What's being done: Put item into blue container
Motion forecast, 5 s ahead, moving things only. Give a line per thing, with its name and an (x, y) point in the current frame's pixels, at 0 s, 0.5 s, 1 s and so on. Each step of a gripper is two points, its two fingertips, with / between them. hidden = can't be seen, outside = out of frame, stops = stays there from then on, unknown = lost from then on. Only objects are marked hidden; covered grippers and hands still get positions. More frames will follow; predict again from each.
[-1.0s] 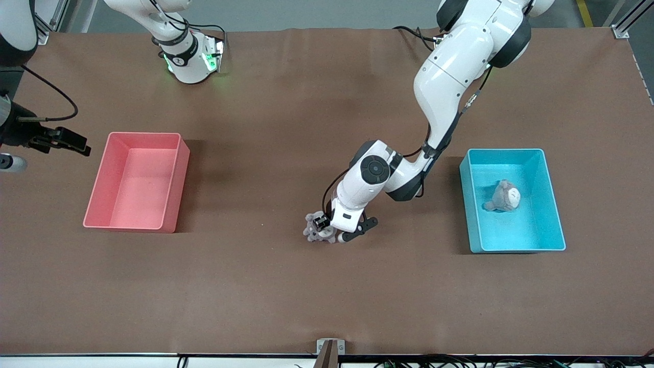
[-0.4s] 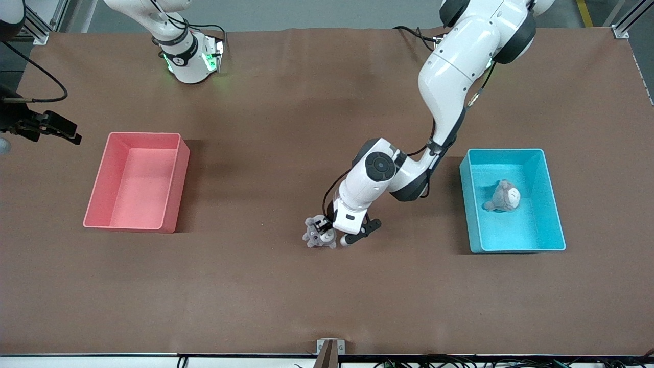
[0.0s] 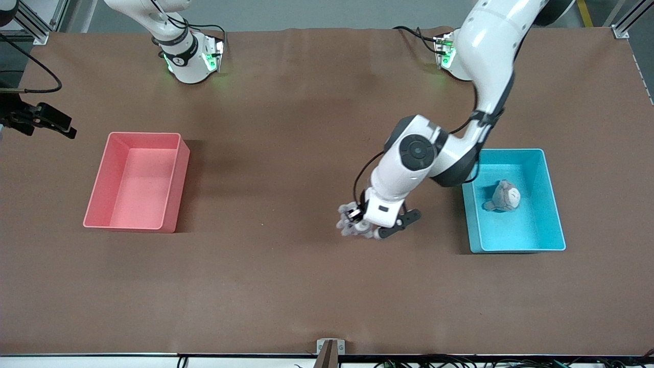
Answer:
gray plush toy: (356, 222) (410, 223) (465, 223) (519, 224) stops
robot's left gripper: (355, 221)/(360, 218) (462, 196)/(468, 195) (543, 206)/(549, 205) (521, 223)/(526, 222) (514, 223)/(534, 222) (536, 213)/(567, 208) (568, 168)/(603, 162) (585, 147)/(626, 143) stops

